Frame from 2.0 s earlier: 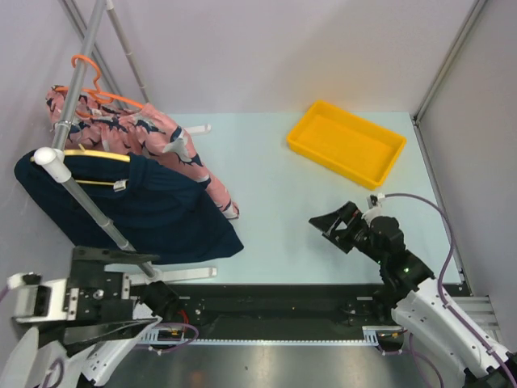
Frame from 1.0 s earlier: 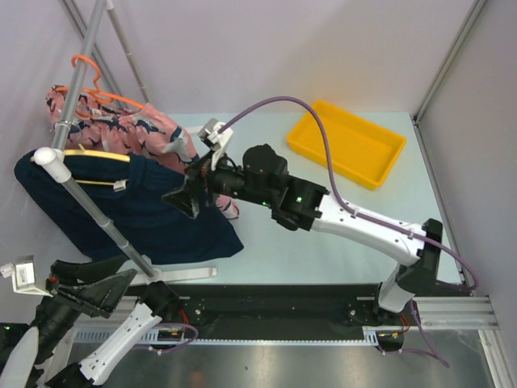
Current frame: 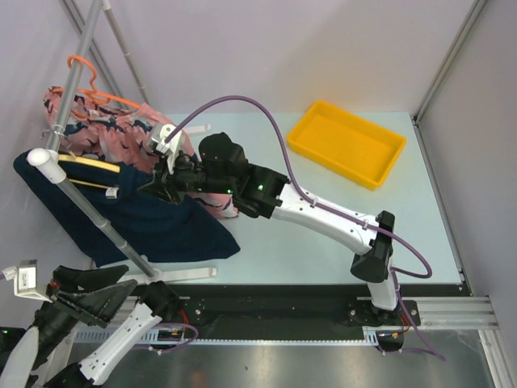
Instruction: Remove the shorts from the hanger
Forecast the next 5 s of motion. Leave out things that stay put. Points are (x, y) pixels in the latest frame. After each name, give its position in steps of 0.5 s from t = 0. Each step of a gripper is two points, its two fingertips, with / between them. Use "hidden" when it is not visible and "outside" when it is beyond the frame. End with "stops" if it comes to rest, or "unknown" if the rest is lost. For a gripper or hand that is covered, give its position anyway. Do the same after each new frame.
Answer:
navy shorts: (128, 212) (130, 204) (160, 192) (233, 207) (280, 227) (285, 232) (272, 236) (272, 237) (263, 226) (254, 220) (251, 222)
yellow hanger: (85, 170) (92, 158) (127, 143) (214, 160) (288, 175) (275, 186) (252, 202) (247, 206) (232, 189) (225, 184) (229, 188)
pink shark-print shorts: (139, 152) (141, 152) (139, 149) (132, 146) (144, 141) stops
robot's left gripper: (126, 265)/(134, 278) (135, 266)/(143, 280) (143, 268)/(147, 288) (158, 257)/(156, 288) (225, 221)/(224, 237) (238, 190)/(246, 200) (245, 178)/(258, 180) (250, 178)/(253, 178) (220, 162)/(220, 162) (211, 159)/(211, 159) (205, 167)/(205, 167)
robot's right gripper: (139, 188)/(140, 185) (149, 179)/(150, 176) (182, 164)/(183, 162) (262, 190)/(264, 188) (317, 197)/(320, 196) (305, 208)/(307, 207) (290, 218)/(291, 217) (284, 224)/(286, 222) (285, 191)/(311, 189) (245, 189)/(273, 183) (264, 182)/(264, 182)

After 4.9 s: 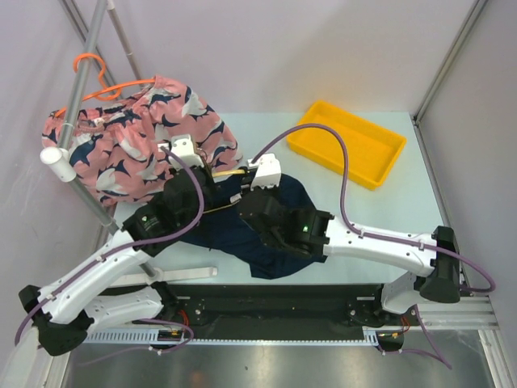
navy shorts: (251, 221) (250, 224) (246, 233) (248, 246) (255, 243) (290, 232) (280, 239) (271, 244) (272, 244) (273, 243) (264, 241)
yellow hanger: (225, 189) (244, 186) (252, 192) (260, 186) (262, 199) (245, 214) (230, 222) (221, 224) (223, 224) (226, 225) (229, 227)
robot's left gripper: (206, 165)/(206, 165) (206, 167)/(206, 167) (217, 169)/(217, 169) (231, 164)/(231, 164) (234, 170)/(234, 170) (204, 184)/(204, 184) (195, 192)/(195, 192) (182, 193)/(182, 193) (185, 194)/(185, 194) (193, 196)/(193, 196) (194, 197)/(194, 197)
robot's right gripper: (251, 187)/(258, 185) (320, 181)/(320, 181) (292, 221)/(292, 221) (285, 221)/(285, 221) (310, 203)/(310, 203) (376, 179)/(376, 179) (280, 205)/(280, 205) (232, 239)/(248, 237) (302, 231)/(330, 238) (319, 246)/(338, 261) (286, 251)/(304, 262)

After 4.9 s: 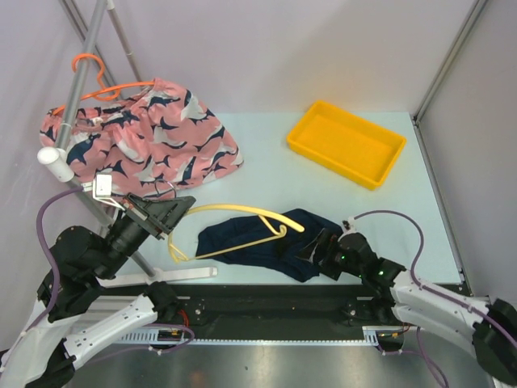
navy shorts: (271, 243) (242, 235) (221, 228) (252, 208) (311, 168) (372, 129) (361, 138) (340, 145) stops
yellow hanger: (229, 226) (230, 228) (230, 230) (229, 230) (228, 229) (230, 228) (236, 227) (235, 228) (235, 229) (236, 232) (238, 234)
robot's left gripper: (194, 196)/(194, 196) (195, 197)/(195, 197) (197, 198)/(197, 198) (197, 198)/(197, 198) (191, 199)/(191, 199) (197, 196)/(197, 196) (205, 195)/(205, 195) (204, 197)/(204, 197) (209, 200)/(209, 200) (208, 202)/(208, 202) (212, 203)/(212, 203)
robot's right gripper: (296, 255)/(313, 267) (255, 227)/(276, 233) (238, 218)/(239, 218) (251, 205)/(251, 205) (335, 135)/(335, 135) (389, 96)/(389, 96) (362, 114)/(363, 114) (329, 126)/(353, 133) (333, 150)/(360, 157) (319, 159)/(322, 160) (325, 142)/(326, 142)

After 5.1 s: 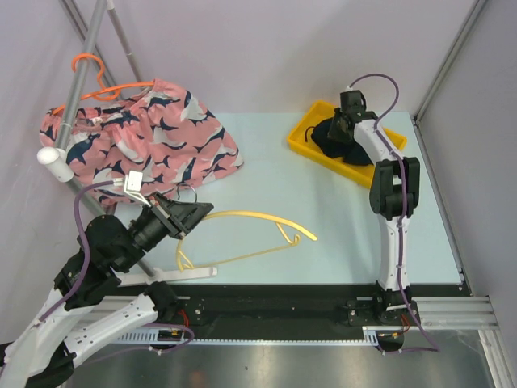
yellow hanger: (238, 234) (235, 234) (233, 234) (229, 234) (224, 236) (221, 237) (204, 207) (185, 177) (136, 163) (112, 184) (107, 187)
robot's left gripper: (212, 204)/(212, 204) (209, 204)/(209, 204) (206, 204)/(206, 204) (204, 204)/(204, 204) (206, 206)/(206, 206) (204, 208)/(205, 208) (196, 212)/(211, 213) (177, 234)/(183, 248) (168, 245)/(175, 260) (162, 249)/(170, 262) (160, 250)/(169, 264)
robot's right gripper: (330, 138)/(334, 139) (325, 146)/(344, 152) (298, 189)/(320, 189) (305, 210)/(313, 194) (273, 258)/(277, 239) (273, 239)/(273, 237) (304, 202)/(306, 202) (260, 182)/(261, 181) (222, 175)/(222, 174) (187, 186)/(187, 184) (187, 195)/(187, 184)

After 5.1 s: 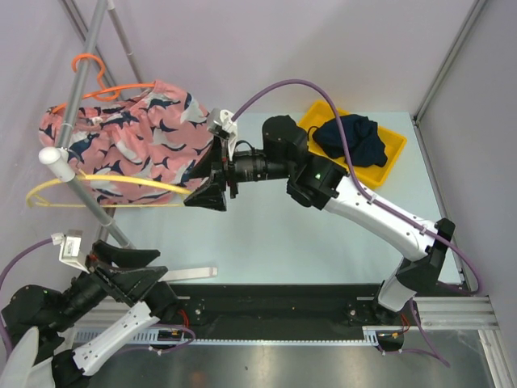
yellow hanger: (106, 188) (96, 188) (113, 196) (96, 188) (111, 188) (90, 187) (93, 188) (90, 191) (96, 186) (91, 190) (98, 187)
pink shark-print shorts: (144, 142) (144, 142) (144, 142) (144, 142) (144, 142) (140, 145) (140, 144) (176, 141) (187, 141) (170, 136) (193, 131)
orange hanger: (103, 92) (103, 92) (103, 92) (103, 92) (103, 92) (100, 91) (100, 77) (120, 83) (125, 81) (114, 76) (144, 64)
robot's left gripper: (159, 251)/(166, 265) (157, 255)/(165, 269) (149, 257)/(156, 271) (138, 255)/(147, 275) (138, 252)/(149, 275) (136, 252)/(149, 270) (132, 254)/(142, 274) (147, 238)/(148, 268) (180, 225)/(176, 260) (182, 226)/(178, 263) (198, 214)/(195, 249)
robot's right gripper: (184, 202)/(188, 176) (220, 196)/(243, 184) (228, 175)/(254, 171) (197, 140)/(220, 126) (183, 114)/(202, 97) (171, 117)/(177, 109) (162, 114)/(164, 111) (173, 81)/(176, 78) (177, 62)/(179, 60) (169, 54)/(171, 52) (194, 46)/(196, 44)

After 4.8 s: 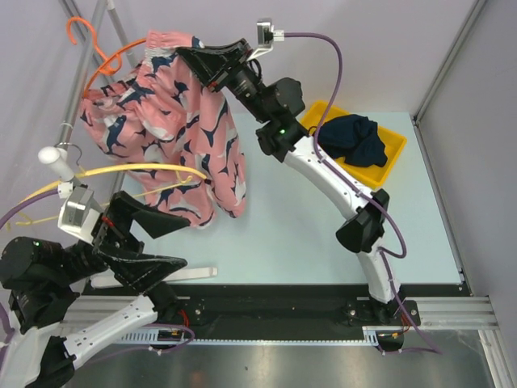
yellow hanger: (100, 187) (93, 187) (103, 186) (93, 187) (82, 184) (81, 186) (88, 186) (95, 186) stops
pink shark-print shorts: (170, 129) (240, 136) (292, 185) (321, 211) (326, 218) (325, 219) (318, 214) (293, 190) (279, 191) (276, 205) (276, 215)
orange hanger: (118, 63) (199, 69) (255, 140) (287, 170) (294, 172) (292, 172) (285, 162) (260, 142) (251, 144) (258, 162) (264, 175)
robot's left gripper: (191, 219)/(189, 255) (218, 184)/(217, 216) (240, 137)/(260, 144) (254, 157)/(276, 154) (276, 164)/(286, 160) (279, 165)/(288, 160) (283, 154)/(283, 154) (241, 116)/(241, 116) (227, 120)/(227, 120) (248, 148)/(248, 148) (251, 158)/(251, 158)
robot's right gripper: (179, 46)/(181, 45) (262, 54)/(264, 52) (298, 122)/(301, 120) (330, 154)/(334, 153) (338, 160)/(342, 159) (336, 160)/(340, 159) (332, 163)/(338, 160) (308, 174)/(331, 170) (319, 167)/(347, 166) (295, 177)/(324, 174) (290, 176)/(321, 175)

